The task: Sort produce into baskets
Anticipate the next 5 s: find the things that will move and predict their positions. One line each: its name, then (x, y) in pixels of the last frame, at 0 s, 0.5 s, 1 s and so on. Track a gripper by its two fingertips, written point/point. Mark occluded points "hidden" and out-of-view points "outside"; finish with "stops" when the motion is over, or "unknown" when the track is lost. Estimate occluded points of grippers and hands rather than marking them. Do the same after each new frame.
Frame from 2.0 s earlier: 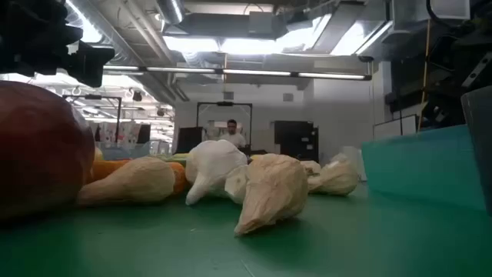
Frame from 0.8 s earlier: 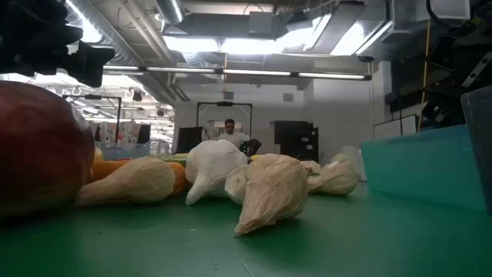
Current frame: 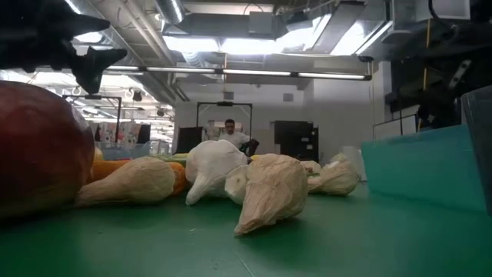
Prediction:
yellow lemon: (269, 168) (269, 168) (269, 168) (269, 168) (269, 168) (269, 168) (273, 140) (276, 112) (279, 89) hidden hidden
robot's left gripper: (126, 53)/(110, 28) (131, 48)/(122, 23) (135, 34)/(125, 4) outside (171, 3)/outside (166, 14)/outside (165, 20)/outside (165, 20)/outside (164, 22)/outside stops
robot's right gripper: (419, 38)/(403, 78) outside/(386, 2) (339, 7)/(331, 17) (297, 98)/(283, 98) (268, 138)/(252, 133) (273, 148)/(254, 145) (275, 174)/(259, 171) (273, 146)/(261, 145) (289, 56)/(273, 70) outside outside

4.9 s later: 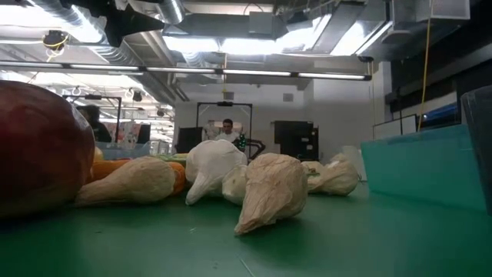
robot's left gripper: (163, 26)/(162, 2) (163, 26)/(162, 2) (163, 27)/(162, 3) (163, 27)/(162, 3) (163, 27)/(162, 3) (163, 27)/(162, 3) (162, 29)/(163, 7) (159, 40)/(162, 22) (157, 43)/(162, 27) stops
robot's right gripper: outside outside outside outside outside outside outside (205, 85)/(202, 88) (173, 111)/(170, 112) (193, 147)/(185, 144) (194, 163)/(185, 158)

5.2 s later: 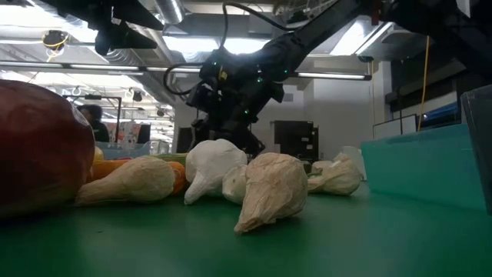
robot's right gripper: (194, 163)/(184, 158) (192, 163)/(187, 159) (216, 149)/(211, 146) (289, 61)/(279, 69) outside outside outside outside outside outside outside

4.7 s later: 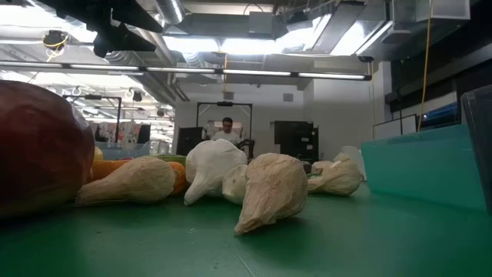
robot's right gripper: outside (218, 7)/(224, 18) (168, 58)/(178, 64) (148, 105)/(159, 110) (142, 134)/(155, 139) (145, 153)/(157, 157) (150, 159)/(157, 161) (154, 131)/(161, 135) (213, 64)/(215, 70) (284, 7)/(281, 16) outside

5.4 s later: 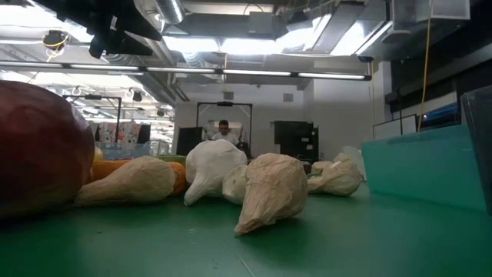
robot's left gripper: (152, 53)/(160, 40) (152, 53)/(160, 40) (152, 54)/(160, 39) (152, 53)/(160, 39) (151, 53)/(160, 40) (151, 53)/(160, 40) (151, 53)/(160, 40) (151, 53)/(160, 40) (151, 53)/(160, 40) (138, 72)/(136, 54) (102, 118)/(73, 109)
robot's right gripper: outside outside outside outside outside outside outside outside outside outside/(456, 12) outside/(454, 12)

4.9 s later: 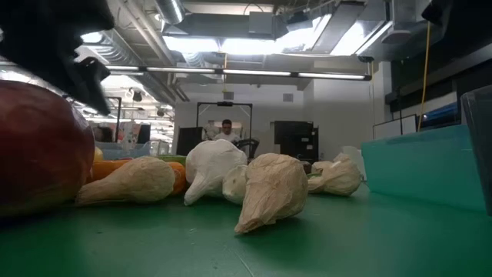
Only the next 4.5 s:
robot's left gripper: (107, 112)/(84, 101) (105, 125)/(67, 126) (112, 136)/(71, 138) (108, 160)/(66, 162) (99, 165)/(65, 166) (127, 135)/(104, 129) (197, 12)/outside outside outside outside
robot's right gripper: outside/(454, 12) outside/(449, 13) outside/(443, 6) outside/(441, 9) outside/(442, 15) outside/(427, 14) outside outside outside outside

